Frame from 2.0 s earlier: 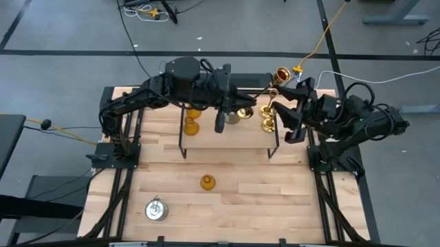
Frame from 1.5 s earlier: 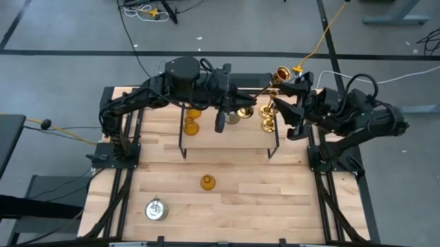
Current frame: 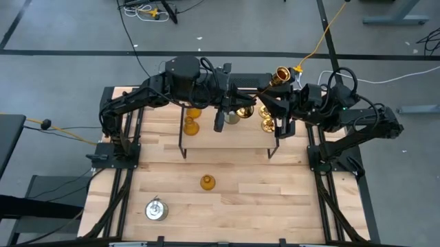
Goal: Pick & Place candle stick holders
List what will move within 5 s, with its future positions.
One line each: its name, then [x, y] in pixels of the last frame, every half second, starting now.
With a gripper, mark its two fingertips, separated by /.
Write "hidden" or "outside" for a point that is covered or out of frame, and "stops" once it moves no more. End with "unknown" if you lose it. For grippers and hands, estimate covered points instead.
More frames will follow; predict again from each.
gold candlestick holder: [262, 94] [262, 94] [261, 95] [262, 94] [262, 96] [261, 100] [262, 108] [264, 120] [265, 129] stops
robot's left gripper: [255, 100]/[255, 101] [255, 100]/[255, 102] [255, 99]/[255, 103] [255, 99]/[254, 106] [253, 87]/[253, 107] [233, 76]/[234, 98] stops
robot's right gripper: [259, 94]/[259, 89] [259, 92]/[259, 90] [258, 93]/[258, 92] [258, 92]/[258, 92] [262, 91]/[262, 91] [263, 95]/[263, 95] [257, 107]/[257, 107] [261, 119]/[261, 119] [265, 127]/[265, 127] stops

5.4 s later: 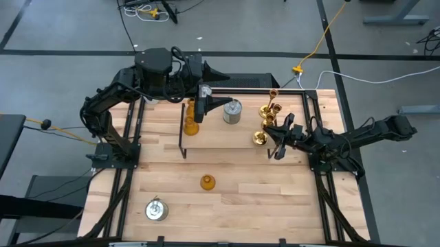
robot's right gripper: [263, 127]/[263, 127] [269, 129]/[269, 129] [271, 131]/[271, 131] [270, 130]/[270, 130] [271, 129]/[271, 129] [272, 127]/[272, 127] [271, 129]/[273, 125] [271, 130]/[274, 121] [271, 132]/[274, 121] [269, 135]/[272, 124] [273, 139]/[275, 128]

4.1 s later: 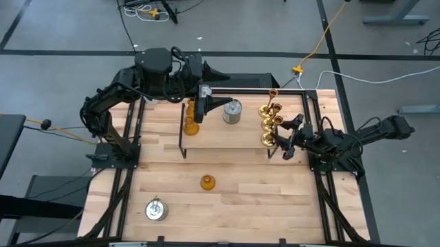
robot's right gripper: [270, 133]/[274, 121] [270, 134]/[273, 124] [274, 141]/[275, 130] [279, 155]/[276, 144] [280, 162]/[278, 155] [279, 162]/[279, 162] [285, 166]/[285, 166] [284, 170]/[284, 170] [284, 172]/[284, 172] [280, 167]/[280, 167] [277, 160]/[277, 160]

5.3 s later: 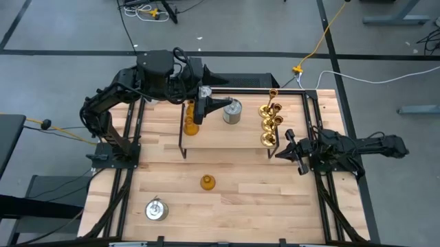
robot's left gripper: [228, 81]/[231, 101] [228, 81]/[231, 101] [227, 82]/[230, 102] [221, 99]/[223, 115] [216, 95]/[218, 111] [205, 69]/[211, 83] [199, 56]/[206, 69] [195, 56]/[203, 68] [193, 66]/[199, 78] [190, 63]/[198, 79] [195, 84]/[199, 103]

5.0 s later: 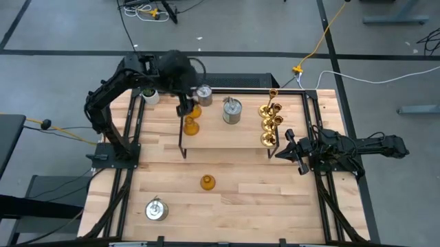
robot's left gripper: [195, 84]/[199, 103] [198, 109]/[198, 130] [206, 131]/[203, 152] [212, 158]/[208, 178] [214, 175]/[208, 195] [215, 173]/[210, 193] [213, 169]/[207, 189] [203, 169]/[198, 188] [201, 175]/[196, 194] [206, 181]/[201, 198] [210, 174]/[205, 190]

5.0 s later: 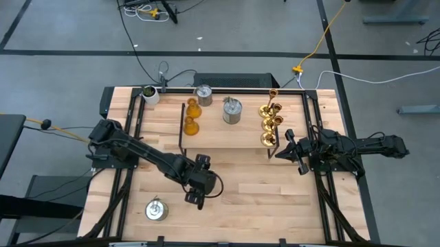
robot's left gripper: [210, 174]/[205, 190] [208, 179]/[203, 195] [208, 179]/[203, 195] [208, 179]/[204, 192] [206, 180]/[203, 190] [206, 180]/[204, 186] [206, 182]/[205, 185] [206, 183]/[205, 186] [209, 178]/[209, 181] [210, 175]/[209, 177] [202, 167]/[201, 169]

